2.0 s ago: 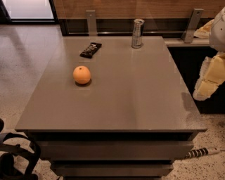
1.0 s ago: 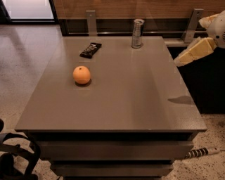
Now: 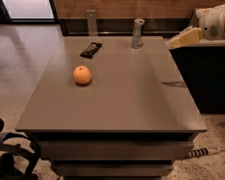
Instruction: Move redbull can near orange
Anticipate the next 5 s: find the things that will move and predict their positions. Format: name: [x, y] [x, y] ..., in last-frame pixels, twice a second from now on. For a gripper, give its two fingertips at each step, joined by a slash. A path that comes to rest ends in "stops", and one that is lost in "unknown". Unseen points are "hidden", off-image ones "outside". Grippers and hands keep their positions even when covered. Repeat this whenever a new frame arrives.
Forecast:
robot gripper with yellow fingers: [168, 45]/[197, 12] [159, 37]/[186, 10] [151, 36]/[178, 11] [143, 34]/[169, 14] [139, 34]/[164, 16] [136, 35]/[161, 18] [133, 36]/[156, 20] [130, 36]/[151, 21] [128, 35]/[147, 23] [127, 34]/[139, 25] [128, 33]/[133, 27]

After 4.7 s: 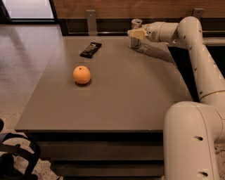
silver Red Bull can: [136, 34] [135, 34] [133, 34] [137, 32] [143, 31] [145, 32] [136, 37] [125, 53] [117, 61] [112, 64] [107, 67]
robot gripper with yellow fingers: [128, 33]/[135, 26] [128, 33]/[133, 28] [127, 33]/[131, 28] [131, 30]/[134, 26] [137, 28]/[141, 24] [138, 29]/[142, 25] [129, 36]/[133, 30] [117, 52]/[121, 45] [109, 60]/[114, 52] [104, 64]/[109, 56] [98, 67]/[104, 59]

